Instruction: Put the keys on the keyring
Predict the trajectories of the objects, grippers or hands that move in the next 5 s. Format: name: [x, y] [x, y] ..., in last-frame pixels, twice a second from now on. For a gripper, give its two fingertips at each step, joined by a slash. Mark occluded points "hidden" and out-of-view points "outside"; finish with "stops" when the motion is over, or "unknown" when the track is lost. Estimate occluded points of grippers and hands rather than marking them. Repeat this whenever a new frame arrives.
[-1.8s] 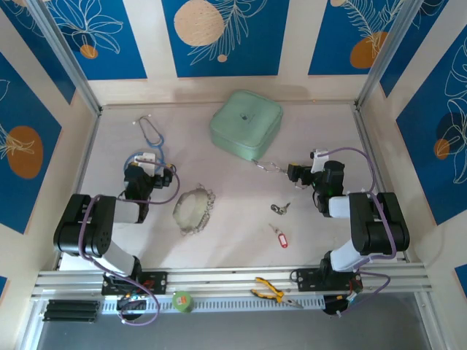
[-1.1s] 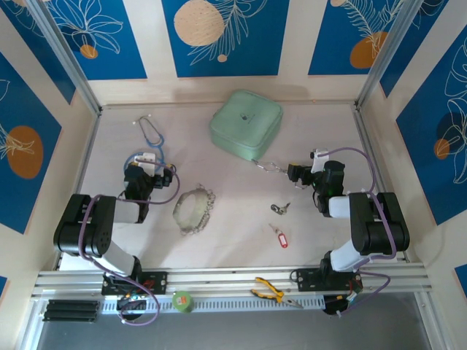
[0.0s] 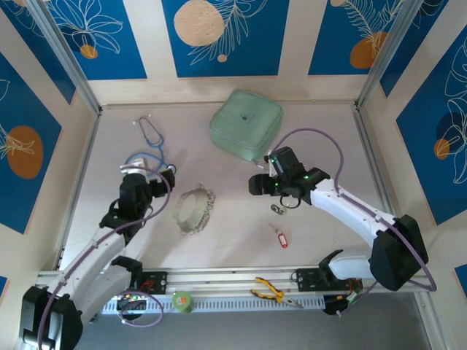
metal keyring plate with small rings: [194, 209] [194, 209] [194, 209] [194, 209] [194, 208] [191, 197] [201, 195] [215, 203] [217, 209] [220, 214] [220, 214]
robot's left gripper: [141, 176]/[166, 171] [160, 217]/[179, 210] [174, 233]/[183, 230] [180, 233]/[184, 232] [185, 232]/[185, 231] [186, 204]/[186, 204] [205, 194]/[205, 194] [212, 199]/[213, 199] [216, 204]/[216, 205] stops
robot's right gripper: [254, 186]/[271, 185] [244, 194]/[262, 193] [243, 194]/[260, 193] [243, 194]/[260, 193] [242, 195]/[259, 193] [246, 188]/[262, 188] [242, 174]/[256, 165] [232, 193]/[233, 184] [225, 205]/[225, 198] [222, 210]/[221, 203] [220, 207]/[220, 207]

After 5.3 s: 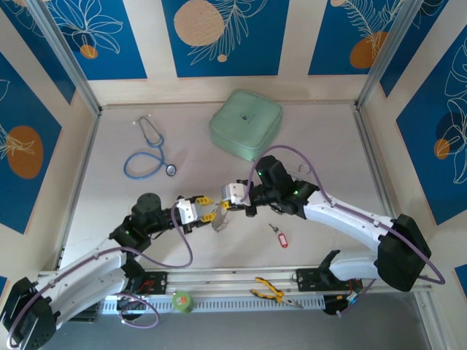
robot's right gripper: [222, 204]/[222, 204] [223, 202]/[223, 202] [219, 205]/[219, 204] [233, 203]/[233, 195] [225, 209]/[224, 202] [222, 208]/[222, 207] [221, 207]/[221, 207] [219, 212]/[219, 211] [228, 215]/[227, 207] [221, 213]/[221, 206] [218, 211]/[218, 210]

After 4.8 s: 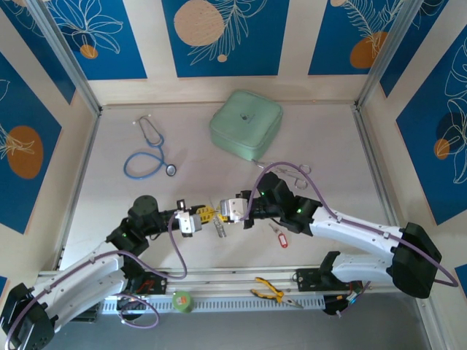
metal keyring plate with small rings: [217, 218] [217, 218] [216, 218] [215, 218] [209, 195] [209, 201] stops
key with red tag: [279, 236] [279, 236] [279, 236] [279, 236] [279, 236] [279, 236] [279, 236] [277, 236] [267, 235] [266, 231] [266, 231]
robot's left gripper: [214, 211]/[214, 212] [215, 211]/[215, 212] [215, 212]/[215, 213] [213, 210]/[213, 211] [207, 185]/[208, 185] [209, 190]/[209, 191] [211, 193]/[212, 194] stops
robot's right gripper: [219, 213]/[219, 209] [219, 211]/[219, 211] [219, 213]/[219, 212] [227, 208]/[228, 198] [263, 193]/[268, 192] [277, 200]/[282, 200] [273, 223]/[283, 223] [277, 237]/[287, 237] [271, 233]/[271, 233] [267, 226]/[277, 226] [262, 226]/[273, 225]

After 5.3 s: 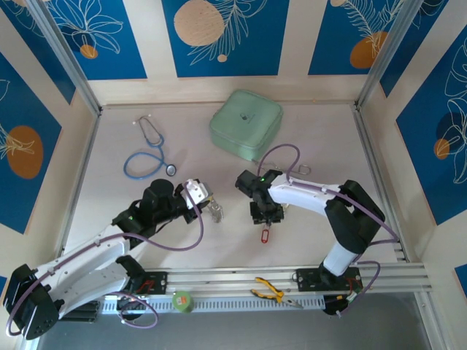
metal keyring plate with small rings: [212, 202] [212, 202] [212, 202] [212, 202] [212, 202] [213, 205] [214, 208] [215, 210] stops
key with black tag: [280, 209] [280, 209] [280, 209] [281, 211] [260, 208] [247, 206] [242, 204] [243, 205] [245, 207] stops
robot's left gripper: [210, 195]/[211, 195] [210, 195]/[210, 195] [210, 195]/[210, 195] [210, 195]/[210, 195] [210, 195]/[210, 195] [215, 203]/[215, 204] stops
robot's right gripper: [263, 221]/[273, 220] [277, 210]/[286, 211] [280, 212]/[285, 212] [283, 213]/[283, 214] [262, 193]/[262, 193] [242, 208]/[242, 208] [238, 206]/[238, 206] [264, 210]/[264, 210] [251, 203]/[251, 203] [245, 202]/[249, 201] [244, 200]/[247, 199]

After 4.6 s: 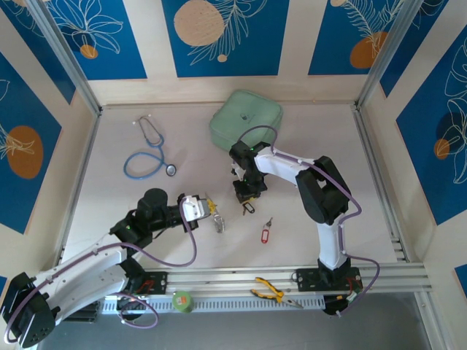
key with black tag: [248, 209] [248, 209] [248, 209] [248, 209] [248, 209] [245, 210] [239, 212] [232, 215] [227, 215] [224, 214] [223, 213]
robot's right gripper: [245, 202]/[249, 200] [244, 201]/[247, 199] [245, 200]/[246, 200] [245, 201]/[248, 200] [245, 201]/[247, 201] [247, 199]/[247, 199] [239, 199]/[239, 199] [232, 210]/[232, 210] [225, 211]/[225, 211] [223, 210]/[223, 210] [221, 210]/[221, 210]

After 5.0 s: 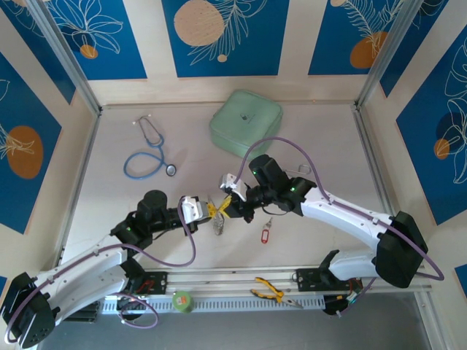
robot's right gripper: [221, 210]/[221, 210] [220, 207]/[220, 207] [220, 205]/[220, 205] [220, 203]/[220, 203] [224, 199]/[224, 199] [224, 205]/[224, 205] [223, 206]/[223, 206] [223, 207]/[223, 207] [223, 209]/[223, 209] [223, 210]/[223, 210] [227, 211]/[227, 211]

